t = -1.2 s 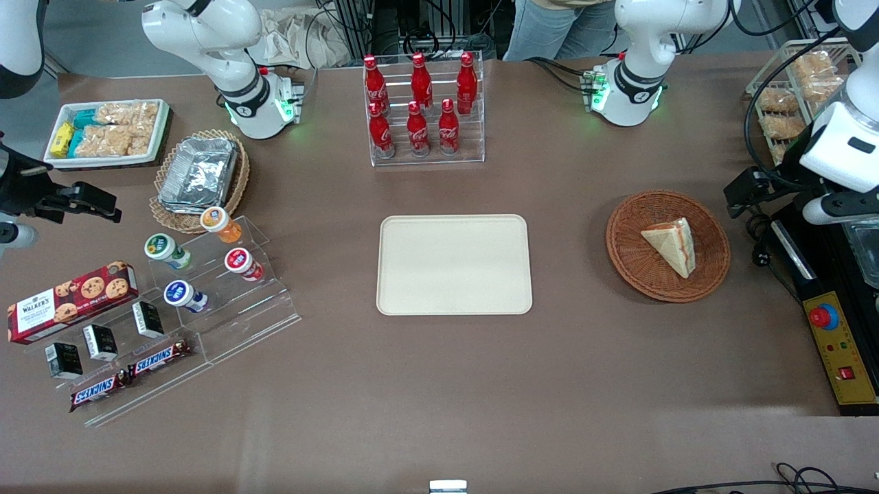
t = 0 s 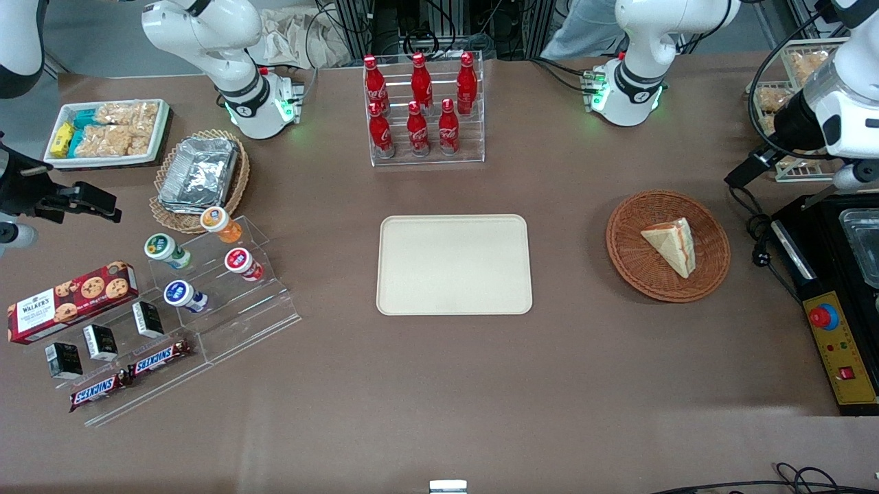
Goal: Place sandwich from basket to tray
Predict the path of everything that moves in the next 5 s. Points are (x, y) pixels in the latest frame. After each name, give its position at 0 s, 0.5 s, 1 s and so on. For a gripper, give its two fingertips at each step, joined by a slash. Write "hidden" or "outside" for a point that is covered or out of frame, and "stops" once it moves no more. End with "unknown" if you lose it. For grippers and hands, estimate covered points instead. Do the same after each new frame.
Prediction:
triangular sandwich: (673, 244) (673, 244) (673, 244) (673, 244) (673, 244) (673, 244) (675, 245) (681, 249) (650, 238) (606, 223) (565, 213)
gripper: (732, 186)/(768, 154) (737, 168)/(761, 135) (716, 186)/(735, 154) (691, 210)/(712, 181) (679, 230)/(701, 203) (668, 235)/(692, 210) (664, 239)/(683, 220) (671, 241)/(680, 232) (696, 208)/(704, 203) (655, 184)/(664, 182) (557, 191)/(566, 191)

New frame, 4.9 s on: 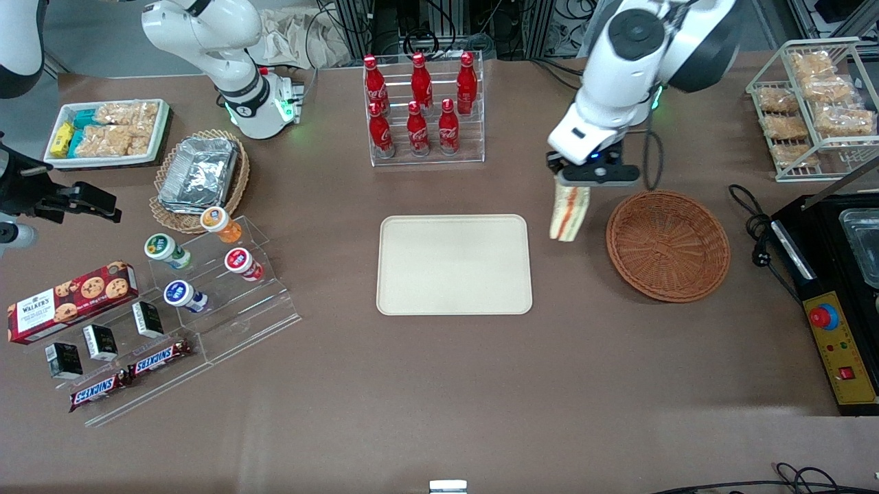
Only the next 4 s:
triangular sandwich: (569, 210) (547, 228) (525, 247) (508, 261) stops
gripper: (568, 186)/(578, 186) (532, 220)/(541, 220) (513, 241)/(521, 241) (507, 243)/(514, 243) (499, 247)/(524, 246) (496, 258)/(535, 252) (516, 278)/(558, 268) (558, 274)/(602, 258) (648, 251)/(697, 242)

